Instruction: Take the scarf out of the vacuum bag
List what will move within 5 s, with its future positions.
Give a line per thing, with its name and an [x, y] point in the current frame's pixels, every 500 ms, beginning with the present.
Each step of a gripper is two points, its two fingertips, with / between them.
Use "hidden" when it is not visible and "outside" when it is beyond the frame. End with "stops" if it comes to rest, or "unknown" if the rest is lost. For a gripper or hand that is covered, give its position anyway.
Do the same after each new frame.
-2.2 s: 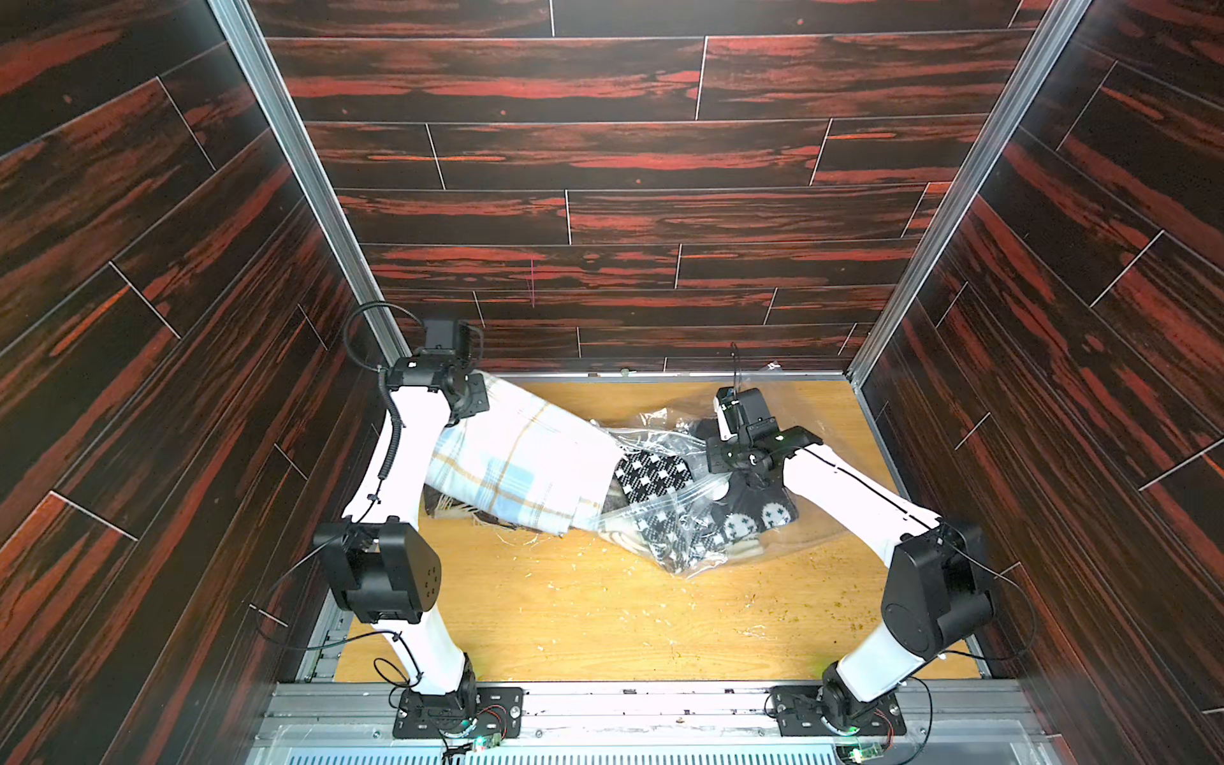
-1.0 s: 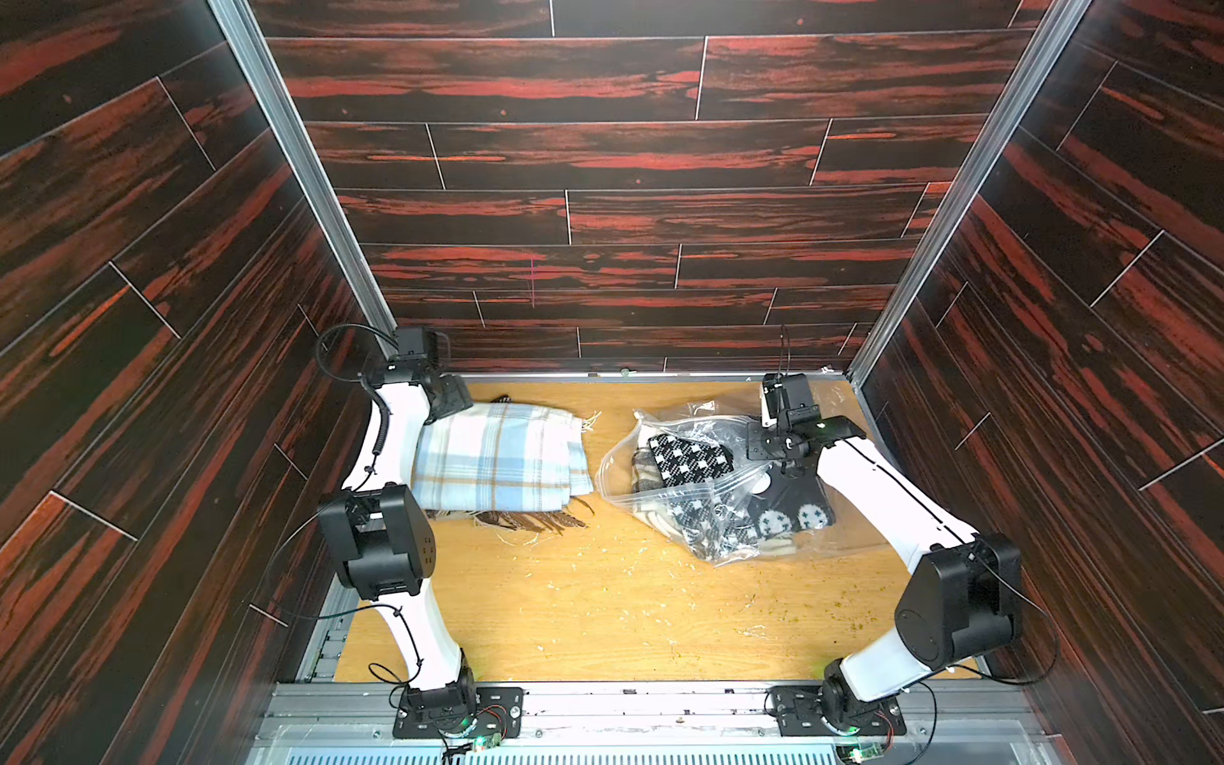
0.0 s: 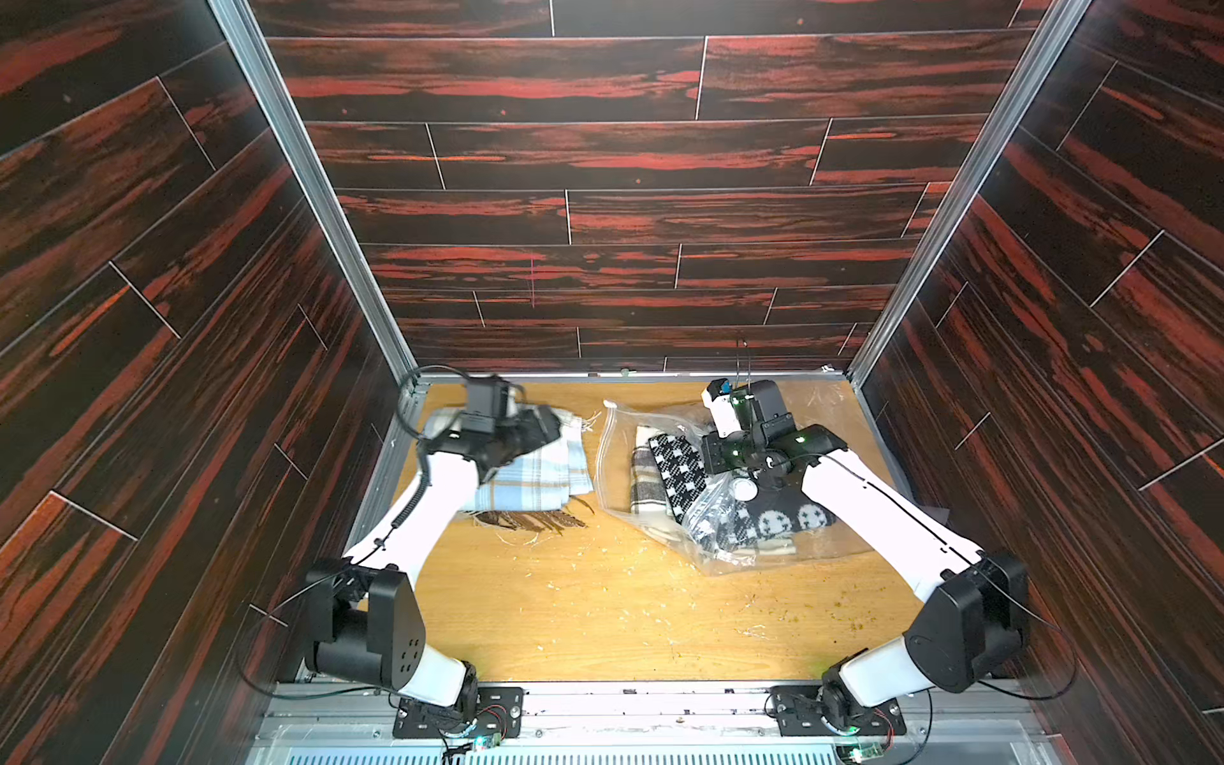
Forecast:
robot's left gripper: [519, 442]/[559, 423] [605, 463]/[642, 448] [627, 466]/[661, 450] [639, 479]/[670, 465] [650, 487]/[679, 474] [666, 485]/[691, 475] [674, 481]/[685, 477] [679, 474]/[687, 471] [675, 478]/[694, 473] [688, 478]/[689, 478] [690, 466]/[691, 466]
robot's right gripper: [702, 448]/[703, 448] [697, 450]/[698, 450] [696, 457]/[697, 457] [697, 459]/[698, 459] [702, 468]/[703, 468] [705, 475]/[706, 475] [706, 474]/[707, 474] [708, 473]/[709, 473] [711, 464]/[713, 464] stops

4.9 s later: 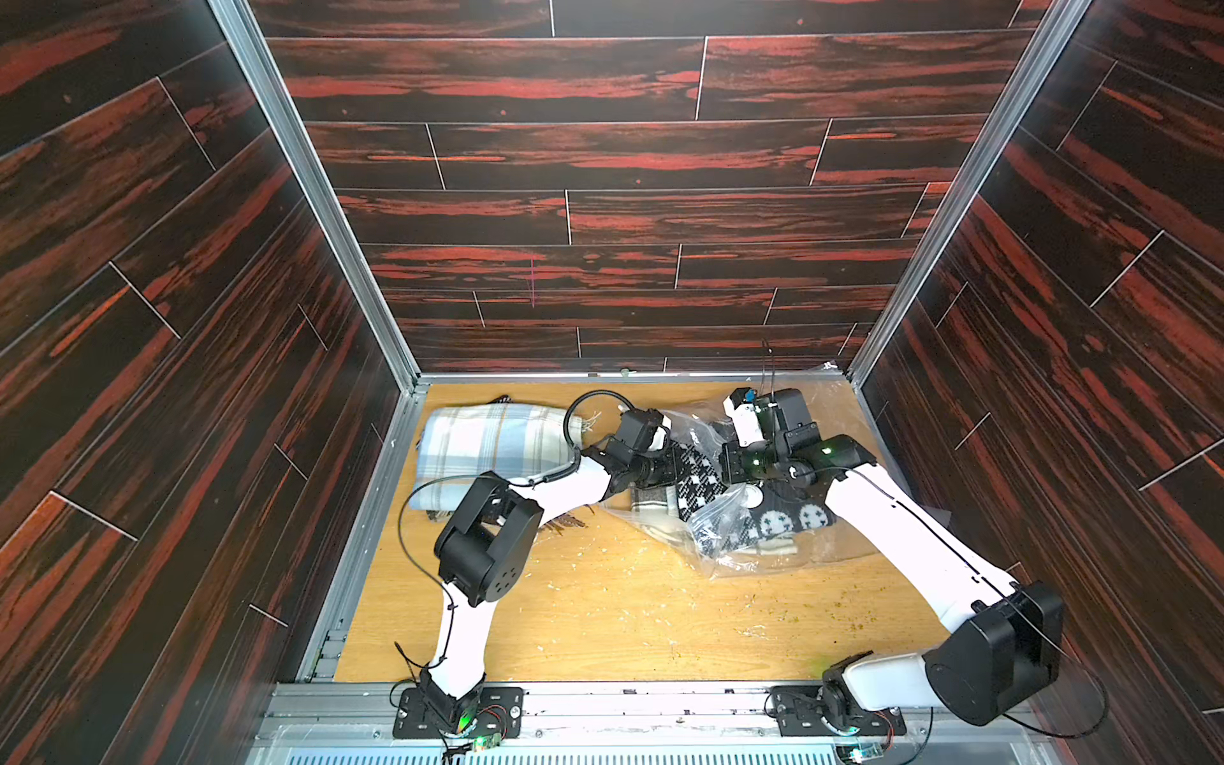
black houndstooth smiley scarf: [748, 488] [746, 486] [723, 488] [680, 481] [631, 476] [579, 463] [541, 451] [501, 451] stops
robot's left gripper: [689, 473]/[691, 473] [684, 462]/[686, 462] [662, 450]/[663, 449] [626, 434]/[627, 433] [576, 439]/[578, 439] [526, 414]/[528, 413] [490, 407]/[492, 406] [456, 401]/[458, 400] [440, 413]/[442, 412] [414, 420]/[446, 407] [432, 427]/[474, 405]
robot's right gripper: [719, 460]/[720, 460] [721, 459]/[722, 459] [719, 460]/[721, 460] [719, 458]/[720, 458] [720, 455]/[721, 455] [726, 452]/[727, 452] [736, 451]/[738, 451] stops

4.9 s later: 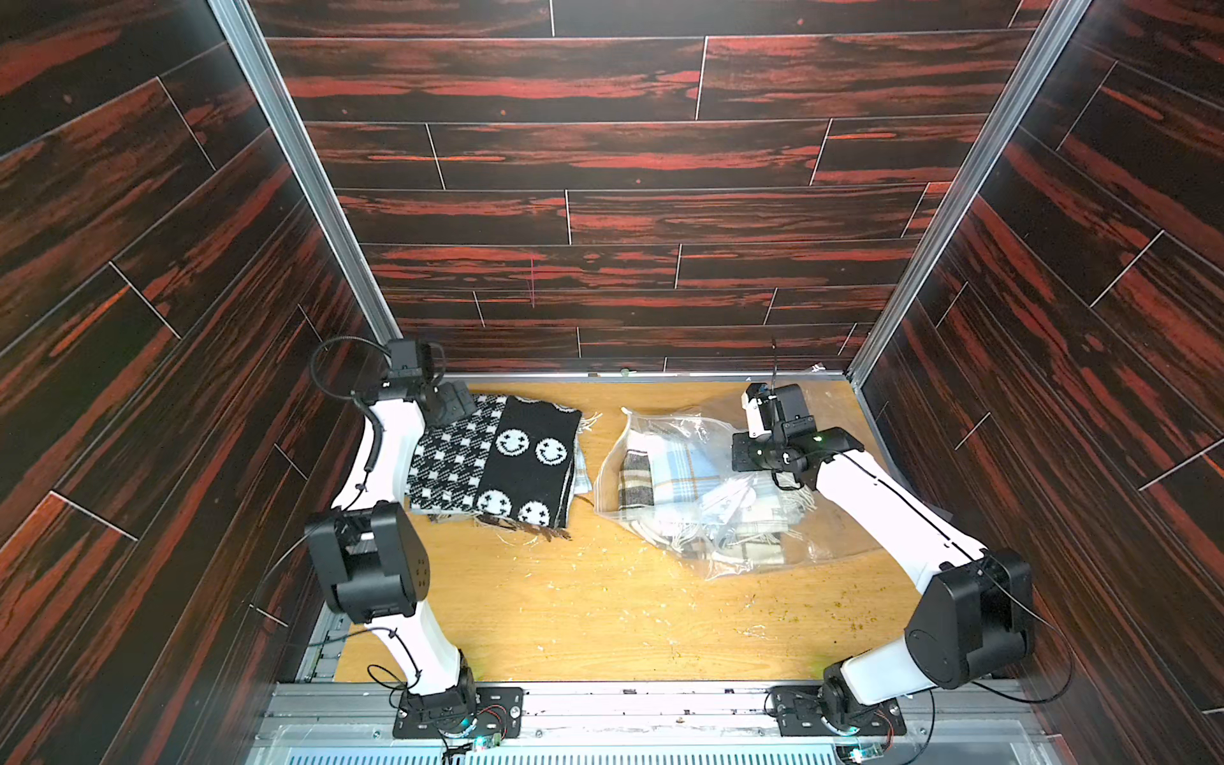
robot's left gripper: [420, 425]/[464, 405] [491, 425]/[520, 399] [572, 440]/[601, 423] [617, 474]/[646, 462] [636, 488]/[661, 478] [649, 486]/[675, 481] [651, 497]/[674, 493] [666, 495]/[682, 492] [664, 500]/[682, 498] [677, 498]/[694, 495] [690, 494]/[691, 494]
robot's right gripper: [739, 450]/[740, 450] [729, 447]/[730, 447] [719, 450]/[721, 450] stops

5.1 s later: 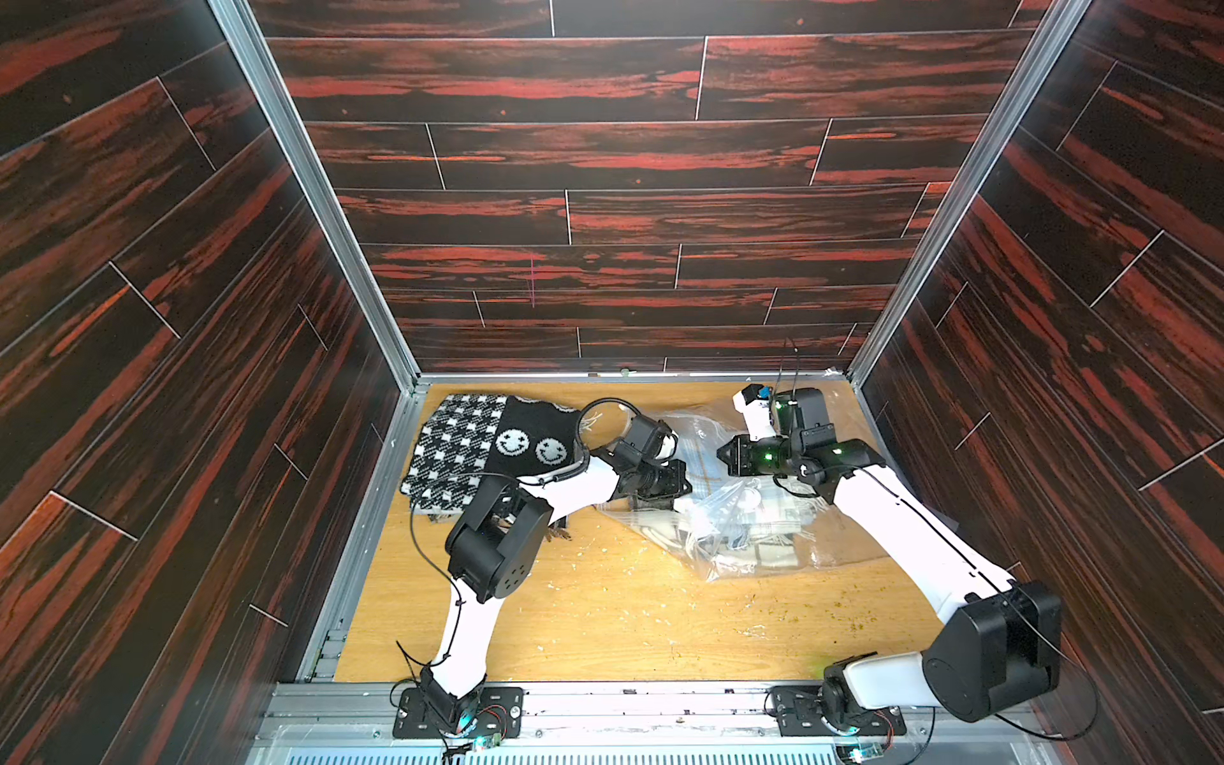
pale blue and white fringed scarf: [727, 482] [727, 482] [719, 480] [703, 483] [678, 486] [647, 490] [626, 489] [612, 483] [590, 473] [558, 456] [529, 444]
robot's left gripper: [691, 491]/[692, 491] [698, 479]/[699, 479] [676, 481]/[677, 481] [661, 476]/[662, 476] [631, 478]/[632, 478] [597, 469]/[598, 469] [575, 465]/[576, 466] [576, 464]/[577, 464] [552, 455]/[553, 455] [514, 443]/[515, 443] [492, 399]/[494, 399]
robot's right gripper: [717, 454]/[718, 454] [722, 455]/[723, 455] [730, 456]/[731, 456] [732, 456]/[733, 456] [732, 456]/[733, 456] [731, 456]/[732, 456] [731, 453]/[732, 453] [724, 448]/[726, 448] [733, 454]/[734, 455] [752, 455]/[753, 456] [761, 458]/[762, 458]

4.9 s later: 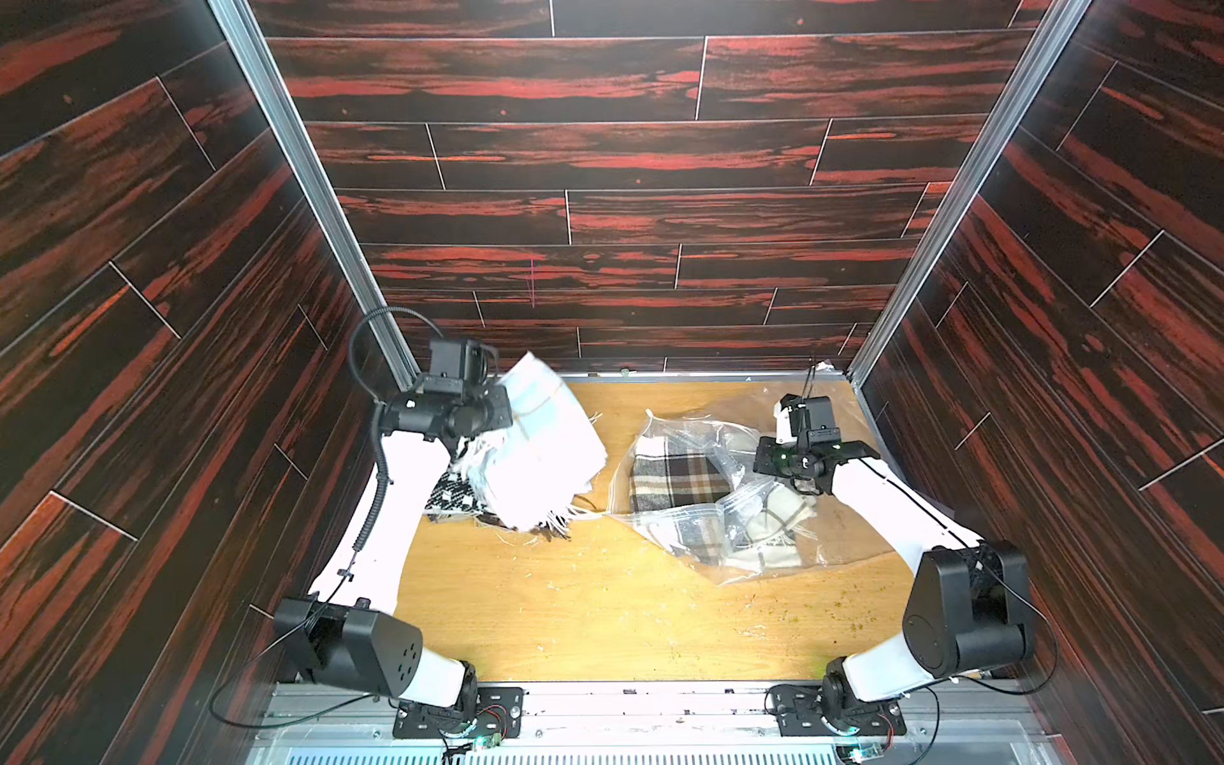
pale blue and white fringed scarf: [534, 444] [511, 447] [495, 452] [493, 454] [480, 451] stops
robot's left gripper: [493, 410]/[494, 410] [458, 398]/[459, 398] [438, 439]/[440, 439] [403, 455]/[452, 436] [488, 448]/[528, 427] [591, 463]/[626, 452] [626, 496]/[659, 487] [627, 503]/[660, 496] [647, 503]/[674, 498] [661, 502]/[672, 500] [670, 493]/[671, 493]
robot's right gripper: [761, 457]/[762, 457] [762, 456]/[763, 457] [761, 455]/[763, 455] [759, 457]/[761, 457] [746, 457]/[747, 457] [721, 463]/[722, 463] [712, 469]/[713, 469] [709, 470]/[710, 470] [713, 468]/[714, 468] [726, 467]/[727, 466] [731, 467]/[732, 467]

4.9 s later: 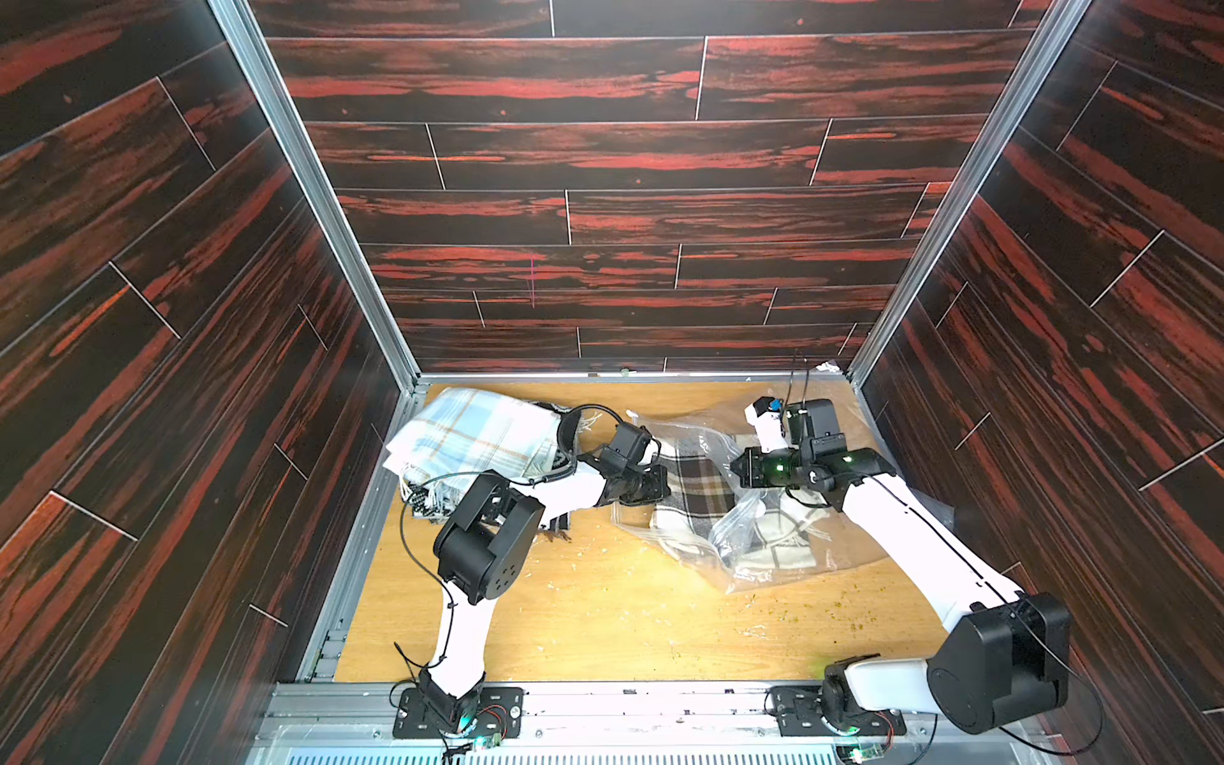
brown and cream plaid scarf: [732, 503] [732, 504] [729, 504] [710, 501] [680, 490] [655, 476] [643, 463] [619, 459] [577, 439] [534, 440] [503, 442]
robot's left gripper: [670, 494]/[671, 494] [685, 477]/[686, 477] [691, 454]/[692, 454] [680, 446]/[682, 446] [644, 438]/[646, 438] [626, 409]/[628, 409] [629, 388]/[631, 388] [585, 398]/[586, 398] [529, 382]/[530, 382] [482, 379]/[484, 378] [439, 381]/[441, 381]

